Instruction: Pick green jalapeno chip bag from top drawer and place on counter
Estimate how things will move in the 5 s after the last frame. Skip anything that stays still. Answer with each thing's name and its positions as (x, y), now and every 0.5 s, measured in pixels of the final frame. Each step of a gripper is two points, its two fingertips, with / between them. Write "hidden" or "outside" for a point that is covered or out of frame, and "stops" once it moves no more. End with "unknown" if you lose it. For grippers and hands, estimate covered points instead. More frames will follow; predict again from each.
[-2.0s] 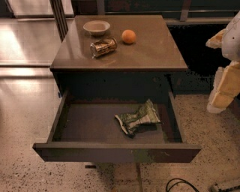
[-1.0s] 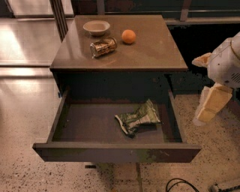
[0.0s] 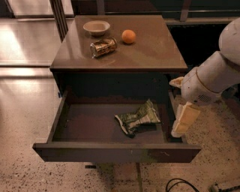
green jalapeno chip bag: (138, 119) (138, 119) (138, 119) (138, 119) (138, 119) (138, 119) (138, 119) (138, 119) (138, 119) (137, 120) (135, 123)
robot gripper: (170, 83)/(175, 135) (166, 88)/(169, 139) (161, 94)/(162, 143) (157, 96)/(157, 144) (155, 91)/(154, 136) (155, 90)/(154, 132) (154, 96)/(155, 134) (152, 101)/(152, 140) (150, 100)/(150, 139) (145, 102)/(146, 135) (142, 109)/(142, 130)

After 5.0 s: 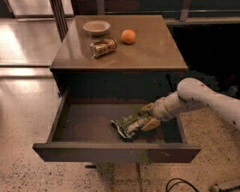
green jalapeno chip bag: (135, 123) (135, 122) (135, 121) (135, 119) (133, 113) (129, 98) (125, 83) (119, 61) (115, 49) (115, 46) (120, 50)
robot gripper: (142, 109)/(142, 130) (142, 112)/(142, 125) (142, 113)/(142, 124) (142, 111)/(141, 122) (140, 106)/(139, 116) (137, 90)/(136, 101) (134, 75)/(132, 86) (129, 50)/(127, 64) (125, 37)/(124, 52) (125, 34)/(123, 48) (128, 38)/(127, 51)

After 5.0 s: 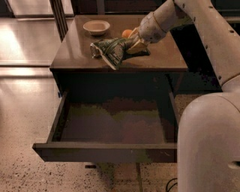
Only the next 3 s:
green jalapeno chip bag: (120, 50) (127, 51) (130, 51) (132, 50) (132, 51) (131, 51) (130, 51)
robot gripper: (128, 38)/(127, 51) (134, 42)/(133, 54) (138, 43)/(137, 55) (140, 43)/(139, 54) (141, 41)/(140, 57) (141, 37)/(142, 63) (142, 33)/(144, 68)

